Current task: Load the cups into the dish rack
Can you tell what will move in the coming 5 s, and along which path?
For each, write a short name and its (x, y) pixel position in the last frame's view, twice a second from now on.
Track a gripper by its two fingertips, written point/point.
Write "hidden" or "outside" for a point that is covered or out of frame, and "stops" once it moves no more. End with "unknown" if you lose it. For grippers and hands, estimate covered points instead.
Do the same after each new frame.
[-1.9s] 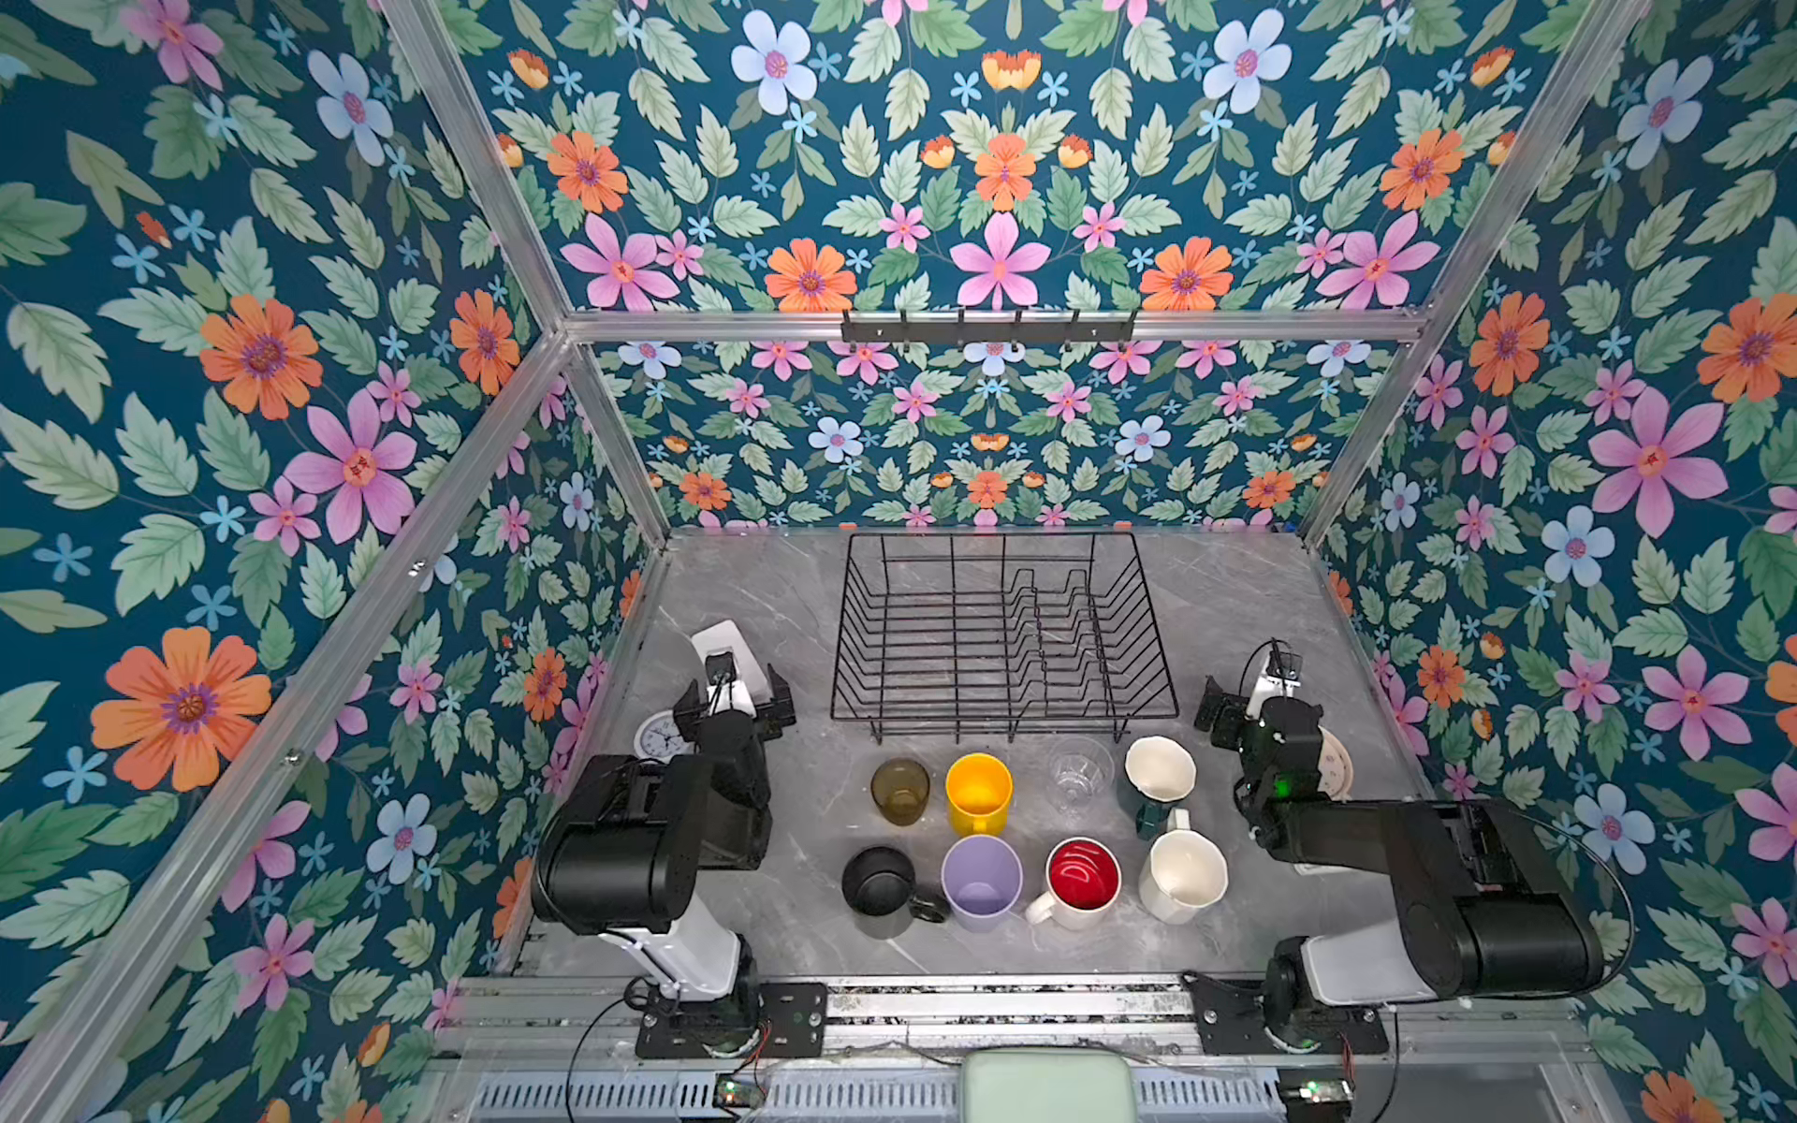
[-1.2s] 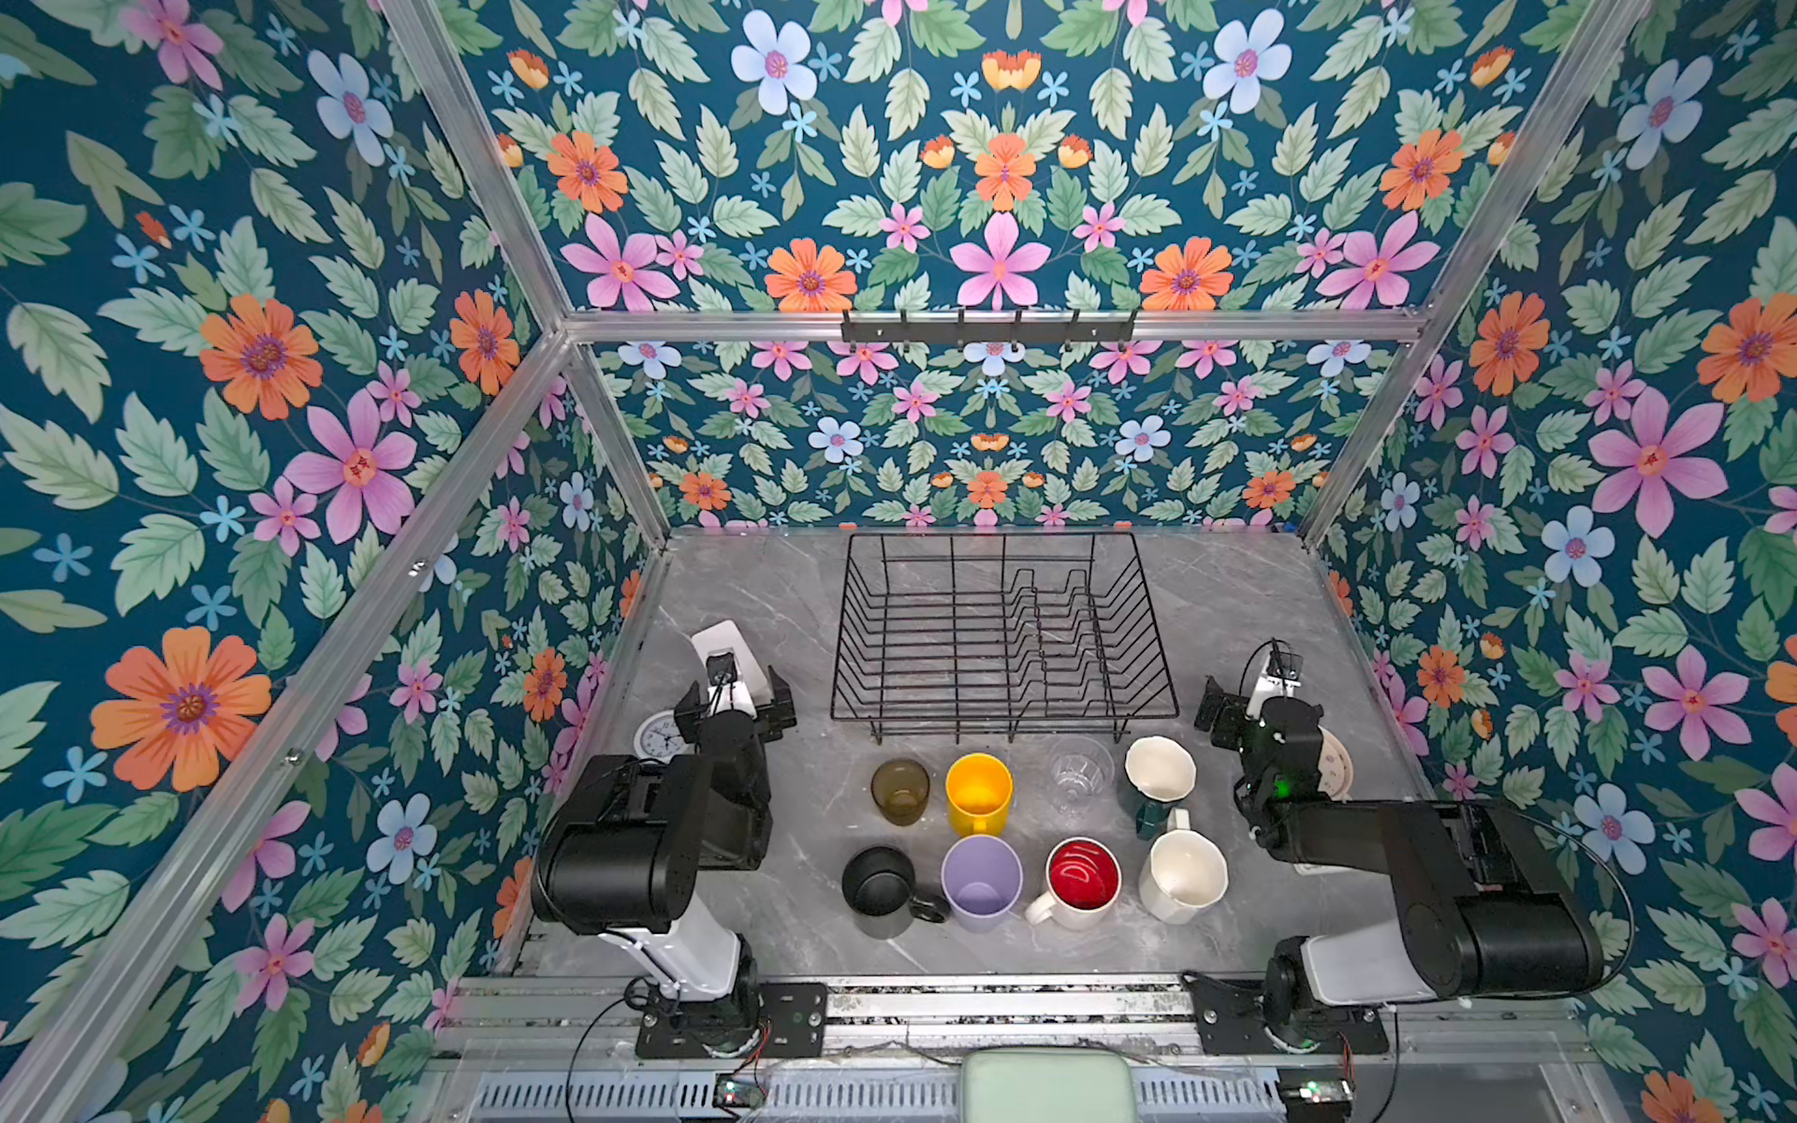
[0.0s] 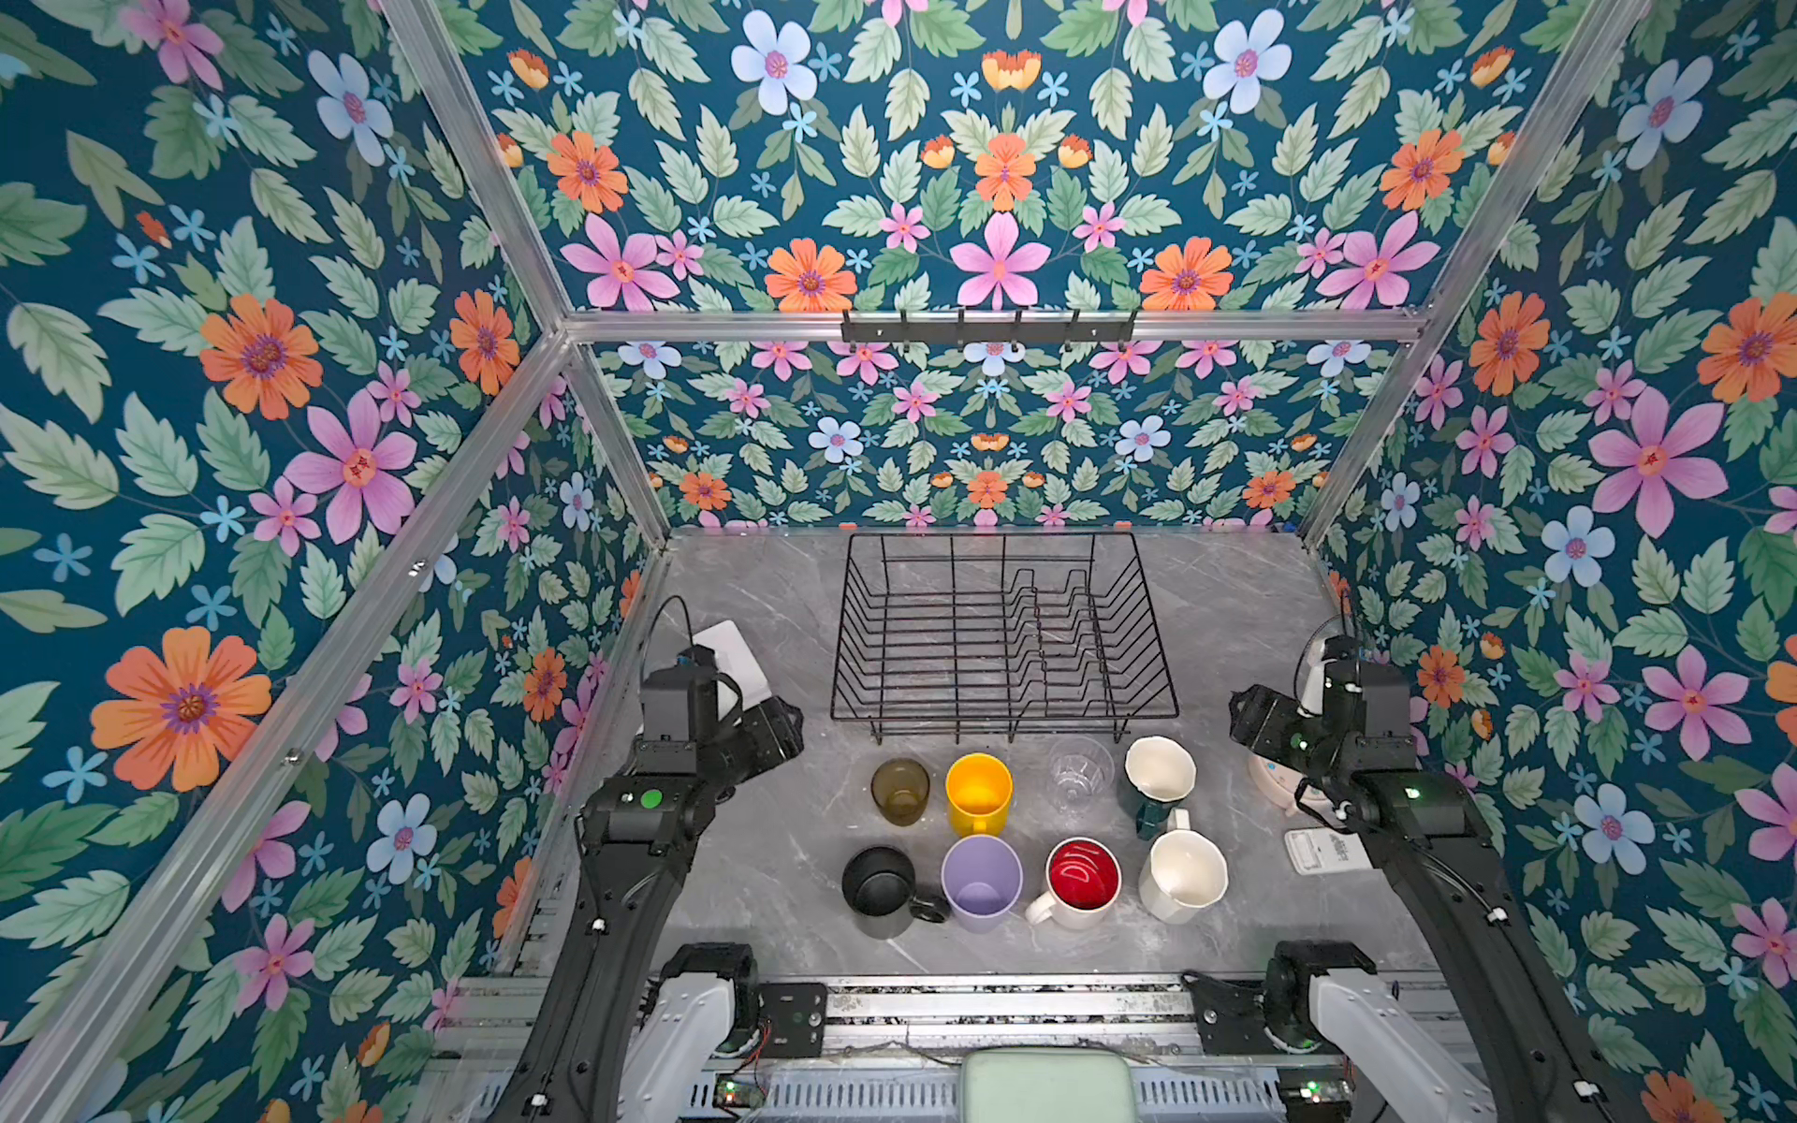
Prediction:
amber glass tumbler: (898, 789) (898, 789) (898, 789) (898, 789) (895, 787) (895, 766) (956, 727) (1029, 704) (1045, 699) stops
robot's left gripper: (758, 738)/(804, 717) (818, 775)/(861, 763) (846, 781)/(883, 773) (863, 791)/(889, 787) (874, 794)/(877, 793) (868, 781)/(871, 780) (932, 711)/(934, 711) (1012, 689)/(1013, 690) (1029, 684)/(1031, 685) stops
robot's right gripper: (1232, 701)/(1289, 726) (1206, 718)/(1260, 738) (1207, 731)/(1260, 752) (1208, 746)/(1261, 766) (1206, 749)/(1259, 770) (1207, 729)/(1259, 750) (1175, 687)/(1212, 706) (1147, 671)/(1157, 685) (1116, 674)/(1123, 686) (1049, 689)/(1062, 698) (1039, 688)/(1050, 695)

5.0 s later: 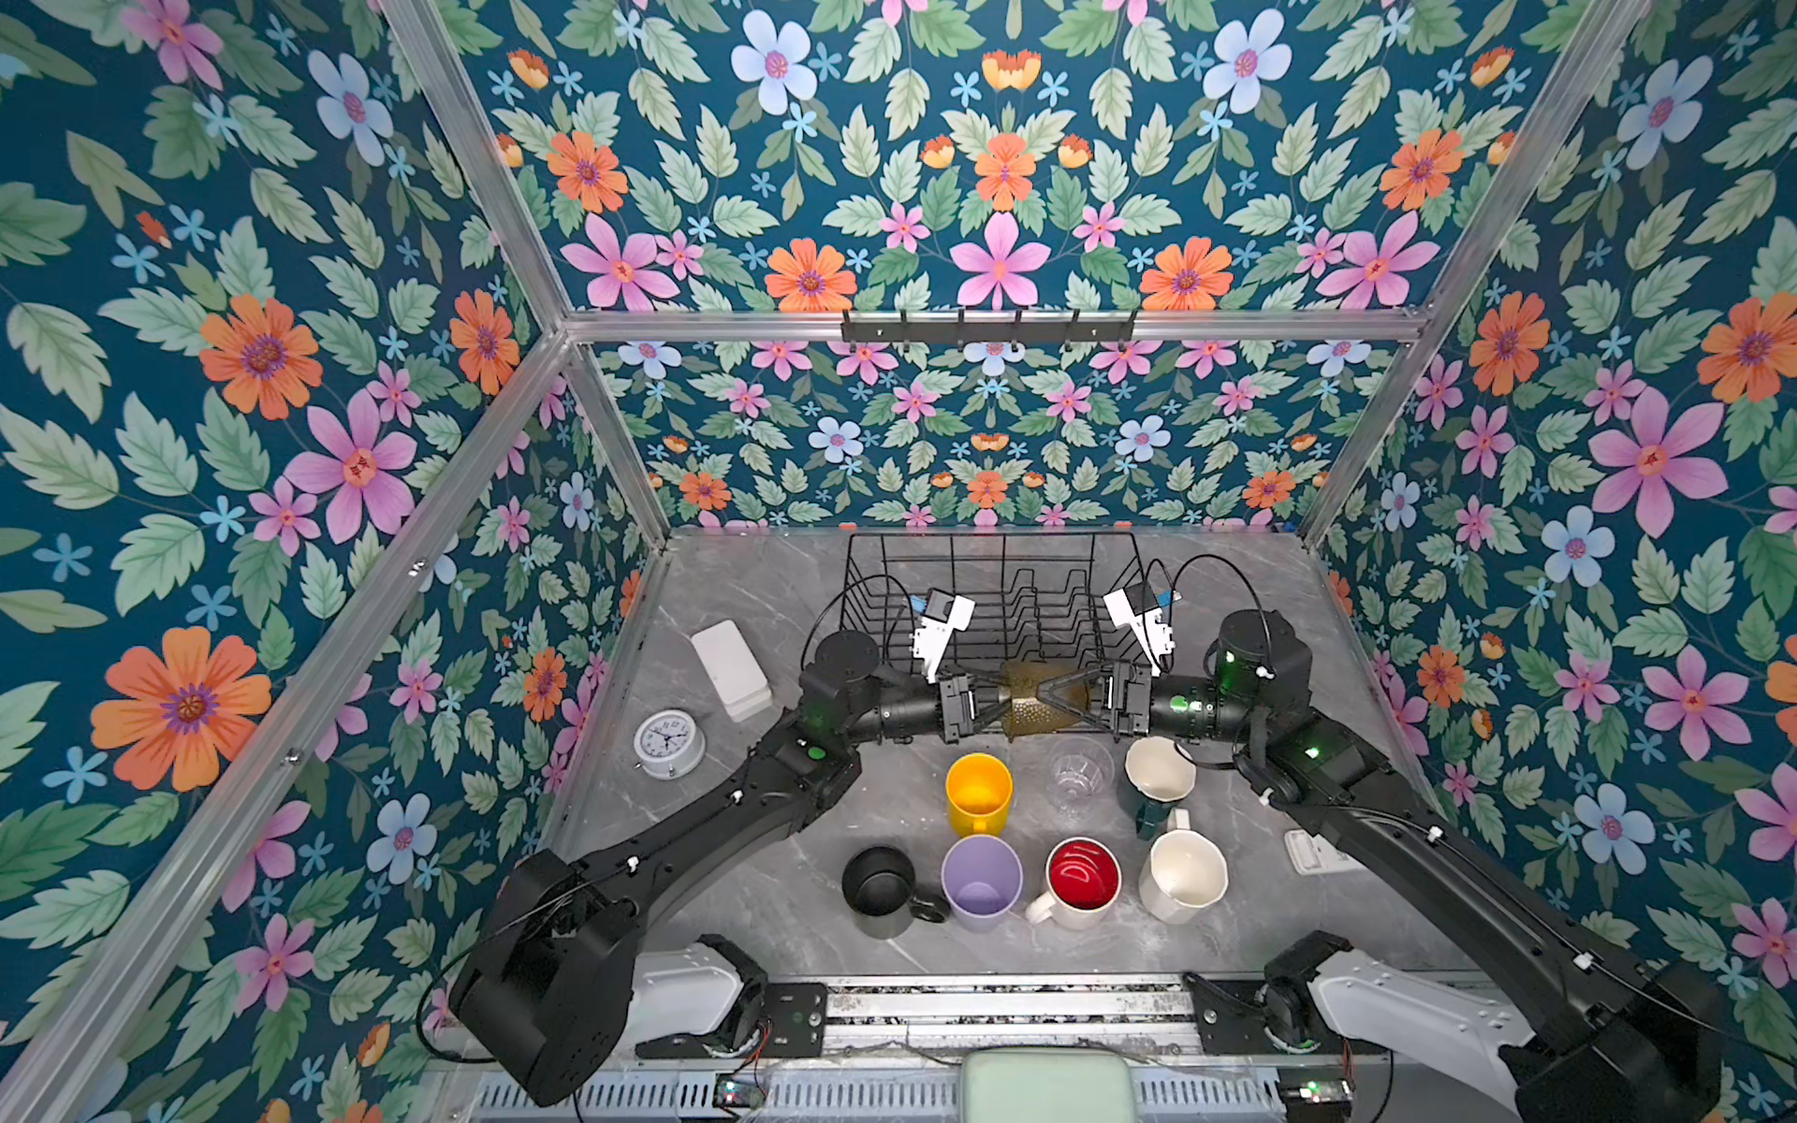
amber glass tumbler: (1045, 699) (1039, 702) (1041, 704) (1041, 704) (1039, 702) (1073, 685) (1115, 664) (1132, 631) (1119, 601) (1099, 588) (1091, 588)
robot's left gripper: (1030, 687)/(1031, 687) (1031, 691)/(1032, 692) (1030, 691)/(1031, 692) (1032, 696)/(1033, 697) (1035, 693)/(1036, 694) (1034, 687)/(1042, 693) (1001, 668)/(1029, 678) (867, 646)/(928, 644) (778, 678)/(845, 662) (746, 697)/(813, 678) (719, 717)/(783, 693)
robot's right gripper: (1039, 688)/(1050, 695) (1035, 691)/(1042, 696) (1031, 691)/(1039, 696) (1023, 701)/(1030, 704) (1026, 697)/(1033, 699) (1035, 684)/(1046, 689) (1107, 654)/(1122, 663) (1128, 622)/(1165, 630) (1112, 590)/(1155, 594) (1086, 576)/(1128, 576) (1070, 570)/(1110, 569)

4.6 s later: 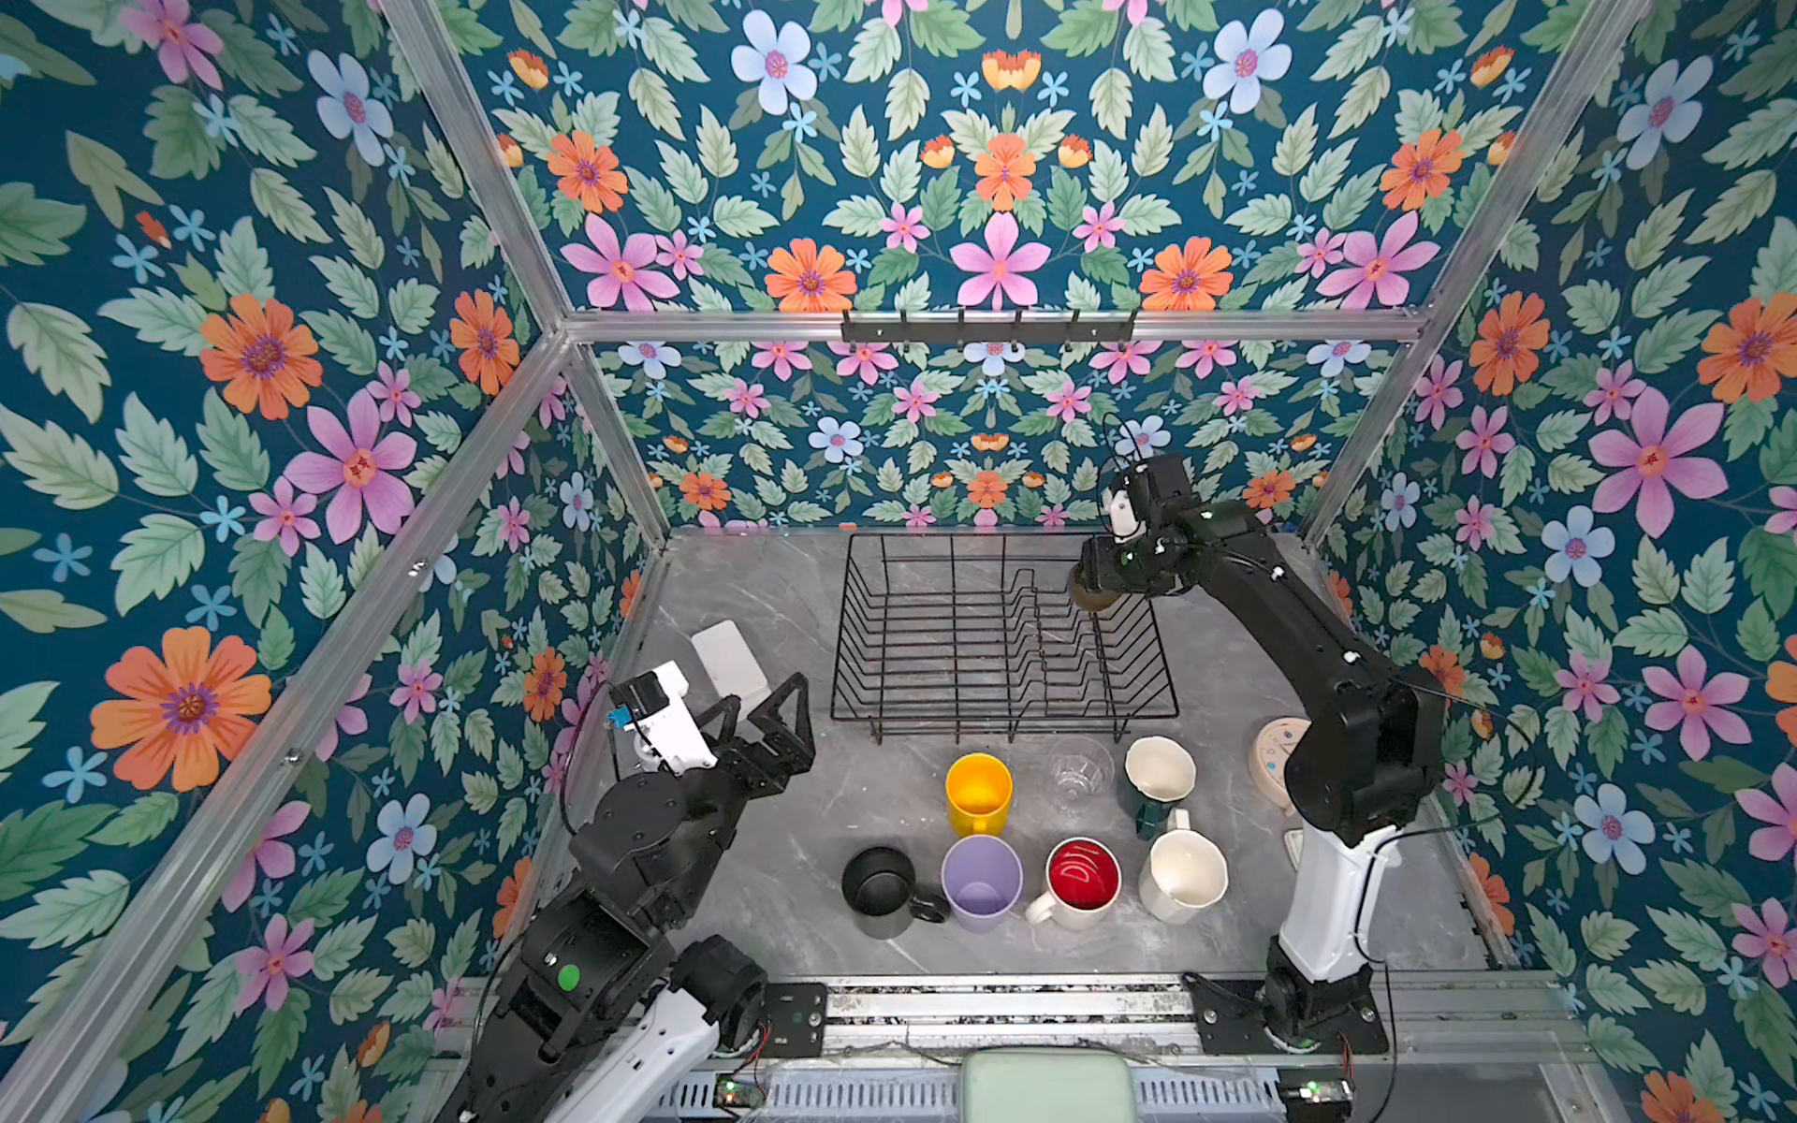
robot's left gripper: (739, 699)/(807, 680) (713, 720)/(776, 696) (707, 725)/(770, 699) (710, 727)/(773, 700) (713, 731)/(776, 704) (719, 749)/(785, 717) (783, 812)/(840, 795) (805, 852)/(855, 842) (820, 867)/(864, 861) (835, 881)/(873, 880) (841, 880)/(872, 881)
robot's right gripper: (1082, 575)/(1123, 575) (1069, 569)/(1108, 568) (1068, 579)/(1107, 576) (1066, 585)/(1104, 582) (1062, 591)/(1115, 586) (1079, 577)/(1139, 574) (1116, 638)/(1182, 640) (1140, 670)/(1208, 675) (1147, 682)/(1215, 689) (1153, 687)/(1221, 694) (1153, 695)/(1221, 703)

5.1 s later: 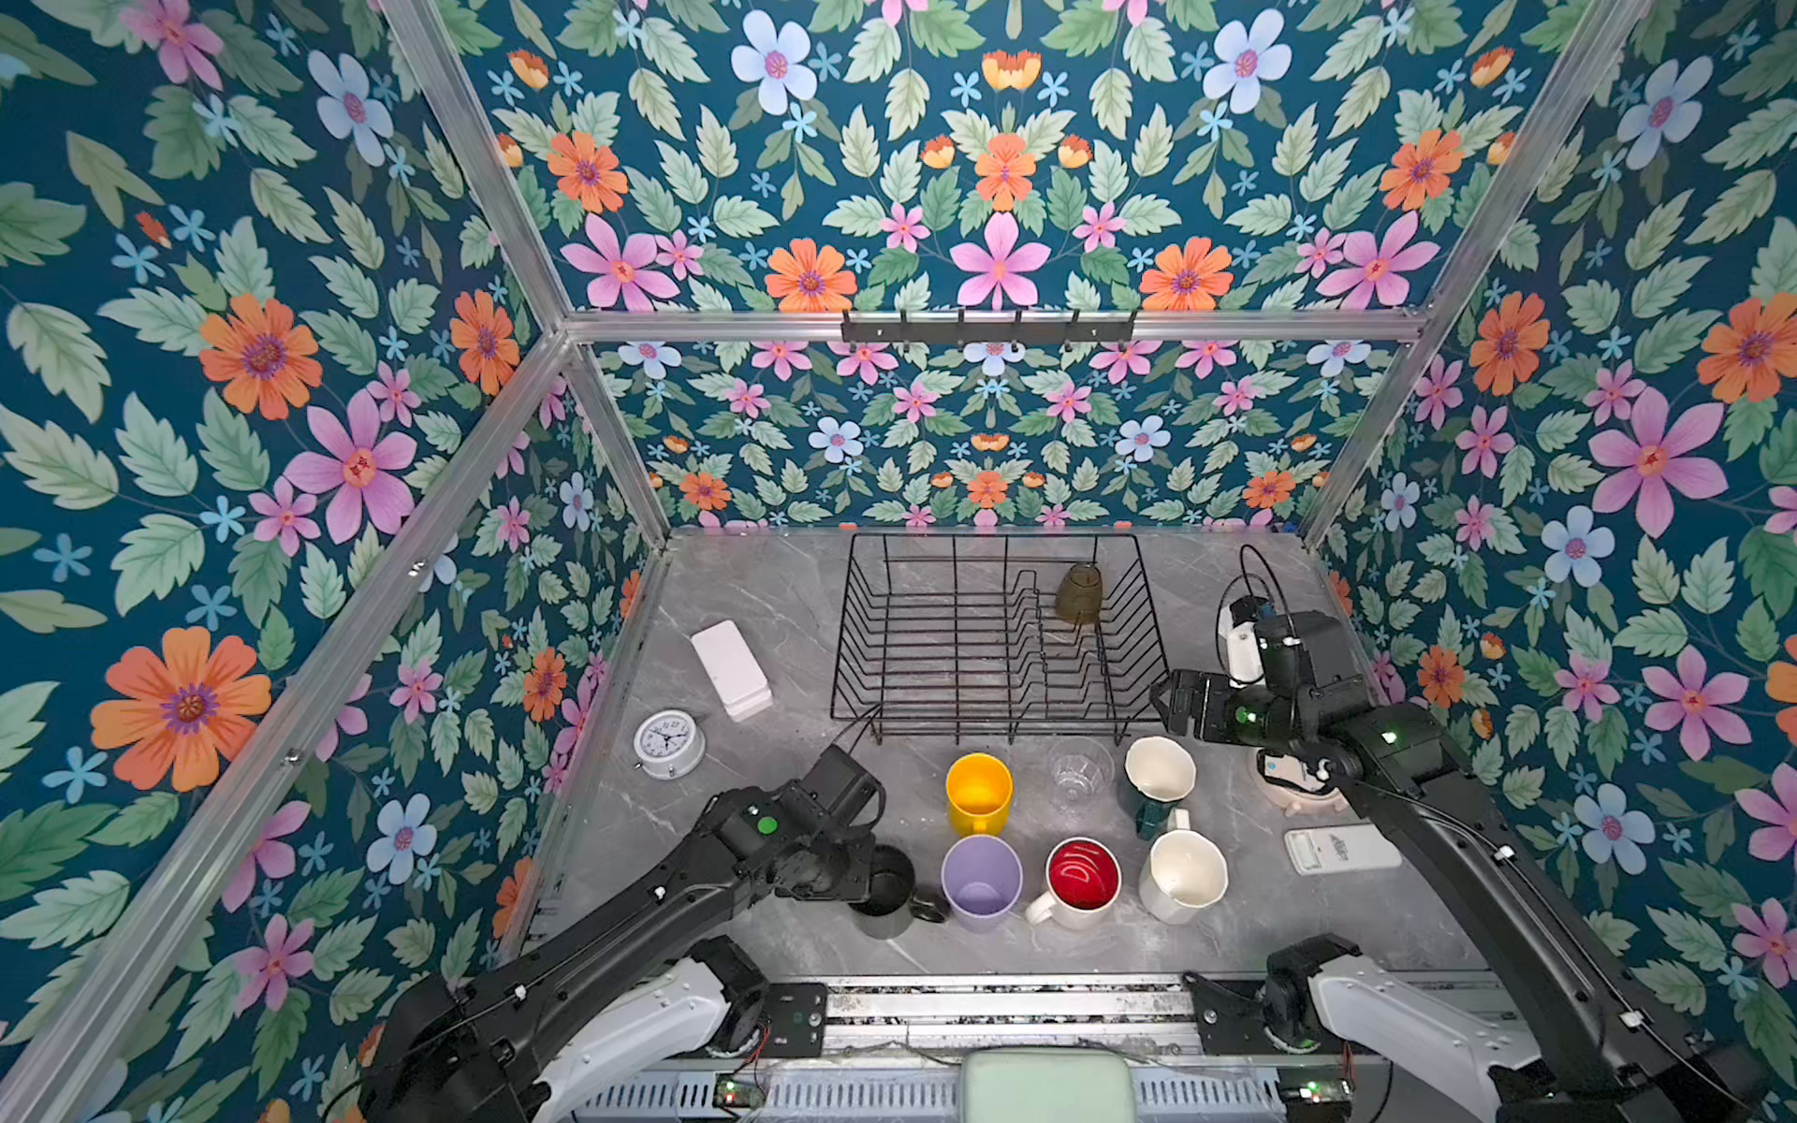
black mug: (884, 884) (883, 879) (882, 873) (875, 832) (899, 767) (955, 744) (1016, 749) (1036, 751) (1045, 752) stops
robot's left gripper: (843, 880)/(871, 880) (850, 880)/(865, 880) (850, 882)/(855, 882) (834, 840)/(839, 840) (848, 754)/(852, 755) (933, 710)/(937, 713) (990, 714)/(993, 718) (1004, 714)/(1007, 718) (1014, 713)/(1016, 718) stops
robot's right gripper: (1153, 695)/(1221, 703) (1154, 696)/(1222, 704) (1152, 694)/(1220, 703) (1144, 687)/(1207, 696) (1127, 685)/(1180, 696) (1096, 703)/(1126, 716) (1078, 706)/(1092, 721) (1068, 726)/(1079, 742) (1061, 727)/(1068, 745) (1050, 728)/(1053, 747) (1041, 731)/(1043, 749)

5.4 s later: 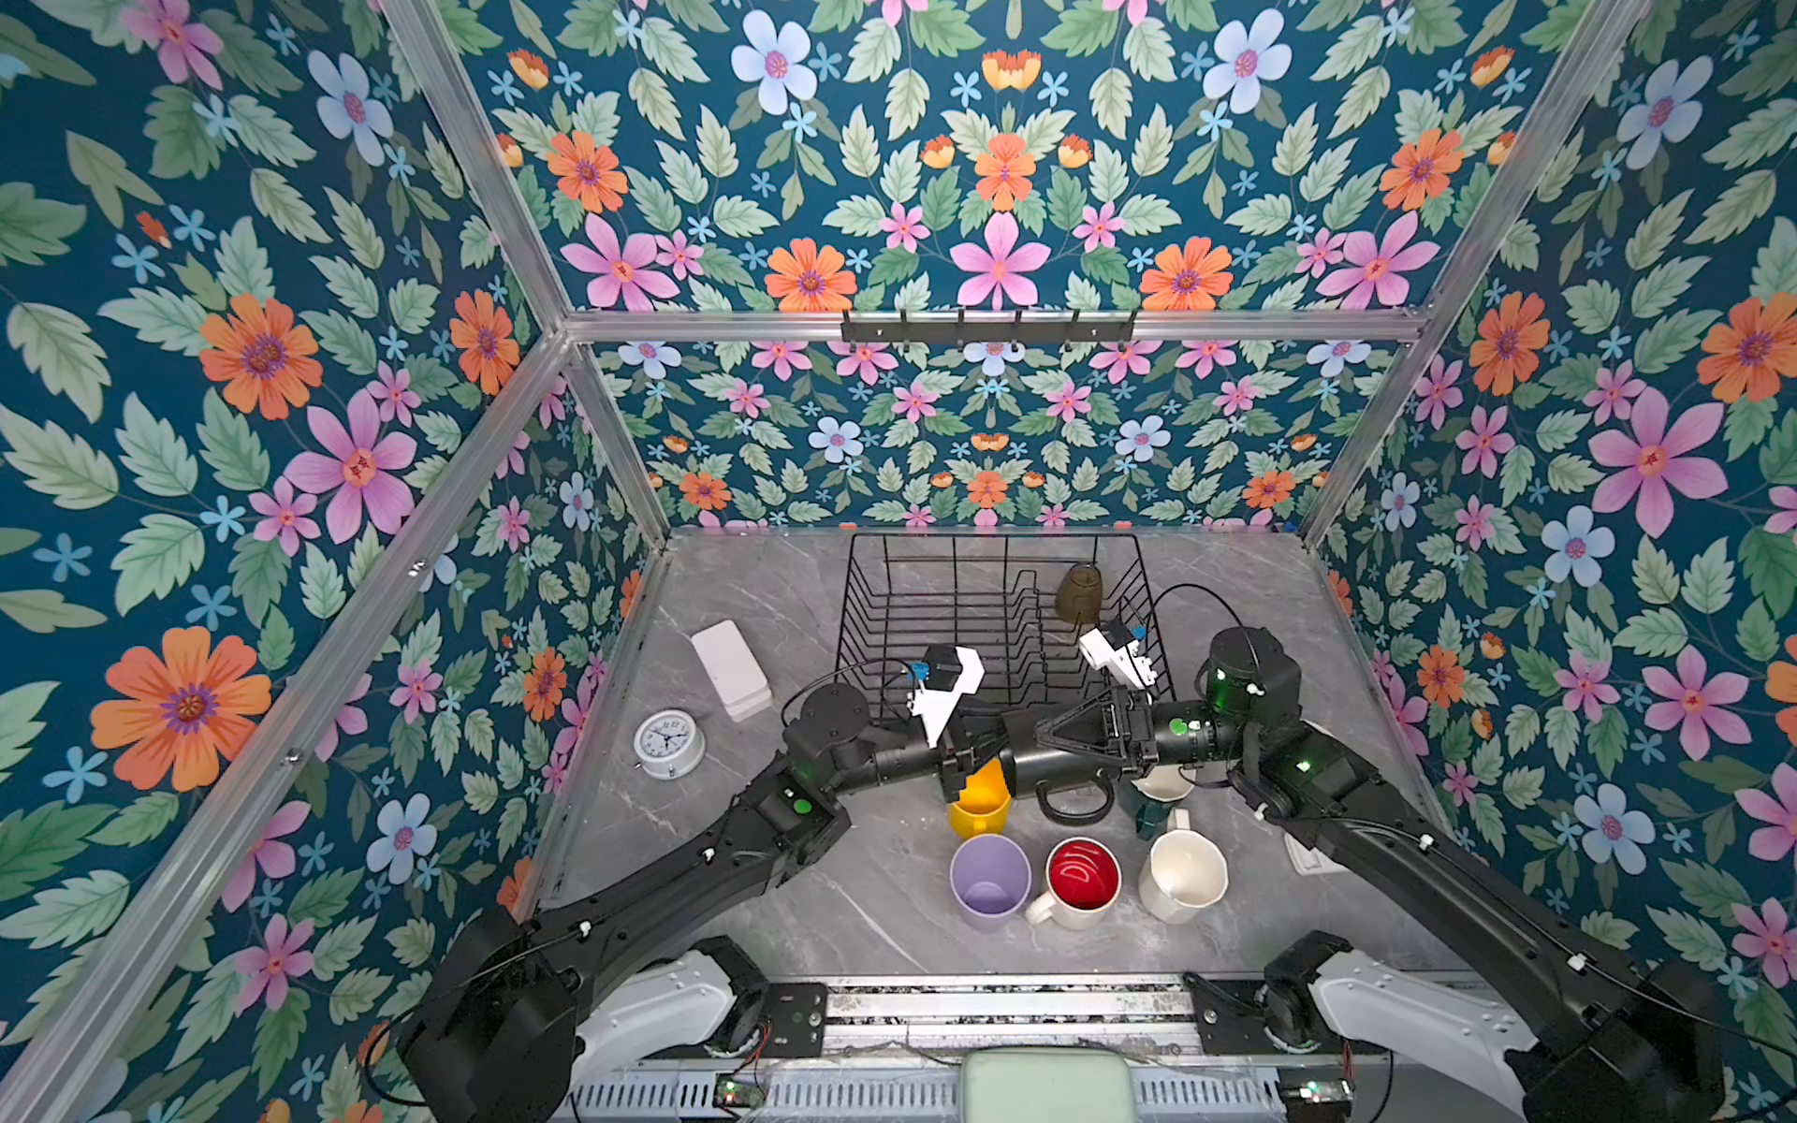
black mug: (1056, 752) (1053, 750) (1050, 742) (1050, 734) (1069, 720) (1109, 685) (1109, 645) (1094, 618) (1070, 604) (1056, 599) (1048, 598)
robot's left gripper: (1030, 713)/(1032, 717) (1031, 712)/(1033, 716) (1031, 707)/(1032, 711) (1020, 680)/(1030, 698) (991, 650)/(1029, 703) (916, 631)/(983, 669) (817, 647)/(893, 653) (771, 678)/(847, 673) (757, 695)/(831, 686) (743, 704)/(817, 693) (737, 710)/(808, 697)
robot's right gripper: (1038, 735)/(1040, 753) (1039, 735)/(1039, 751) (1038, 727)/(1039, 743) (1037, 714)/(1040, 731) (1055, 701)/(1061, 720) (1093, 665)/(1111, 685) (1093, 626)/(1137, 635) (1084, 597)/(1135, 599) (1050, 594)/(1099, 583) (1038, 597)/(1082, 576) (1031, 604)/(1072, 579)

